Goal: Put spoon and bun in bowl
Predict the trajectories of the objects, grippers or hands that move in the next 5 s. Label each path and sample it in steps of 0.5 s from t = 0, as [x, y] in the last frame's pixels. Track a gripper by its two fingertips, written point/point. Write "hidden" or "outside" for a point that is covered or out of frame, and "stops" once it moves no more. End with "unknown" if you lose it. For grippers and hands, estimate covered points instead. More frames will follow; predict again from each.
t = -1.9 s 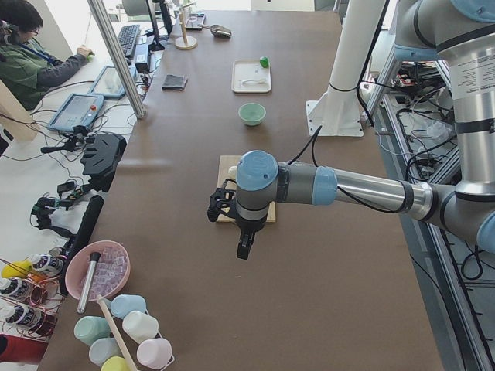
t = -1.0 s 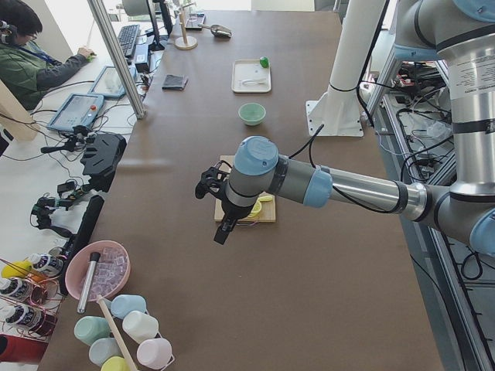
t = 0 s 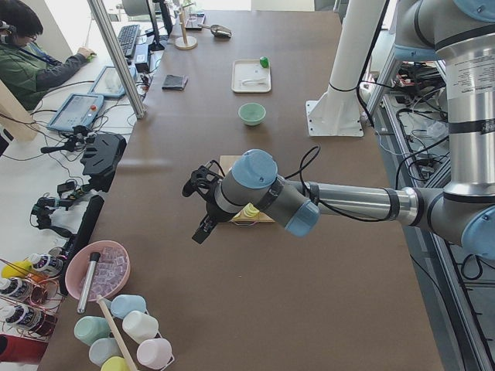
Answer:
white spoon: [254, 81] [254, 81] [254, 81] [254, 81] [254, 81] [253, 81] [253, 80] [253, 80] [251, 87] [249, 95] [248, 102]
robot's left gripper: [196, 238]/[213, 214] [187, 221]/[205, 200] [189, 204]/[205, 184] [193, 192]/[208, 173] [195, 190]/[210, 171] stops
robot's right gripper: outside outside [240, 8]/[237, 3] [245, 43]/[244, 36] [255, 71]/[253, 63] [255, 80]/[254, 75] [253, 83]/[252, 78] [251, 83]/[250, 80] [245, 85]/[245, 83] [241, 99]/[243, 98] [243, 107]/[246, 106]

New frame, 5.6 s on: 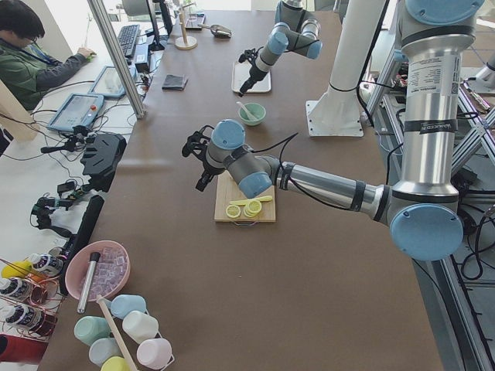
white bun: hidden [234, 172] [234, 172] [236, 154] [237, 133] [239, 113] hidden hidden hidden hidden [258, 116]
robot's left gripper: [201, 188]/[214, 169] [216, 179]/[226, 163] [231, 180]/[240, 167] [236, 174]/[241, 167] [234, 143]/[235, 141] [244, 115]/[245, 113] [255, 110]/[256, 105] [248, 122]/[255, 108] [219, 156]/[231, 141] [191, 199]/[210, 183] [199, 246]/[217, 225]
robot's right gripper: [240, 97]/[248, 89] [236, 66]/[240, 57] [232, 48]/[231, 39] [230, 47]/[229, 39] [230, 46]/[229, 39] [230, 44]/[229, 37] [229, 41]/[228, 34] [231, 33]/[230, 25] [242, 16]/[238, 9] [255, 10]/[252, 4] [258, 12]/[256, 6]

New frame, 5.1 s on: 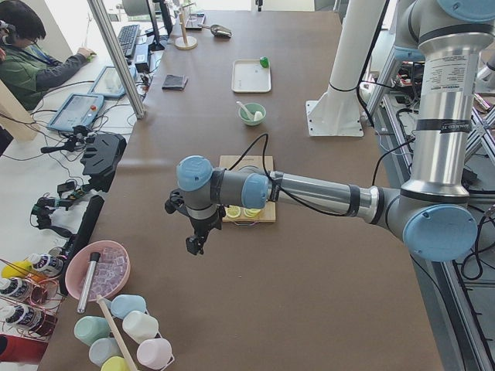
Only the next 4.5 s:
robot's left gripper: [201, 253]/[218, 231] [214, 271]/[228, 246] [222, 270]/[236, 244] [221, 264]/[235, 239] [220, 259]/[235, 234] stops

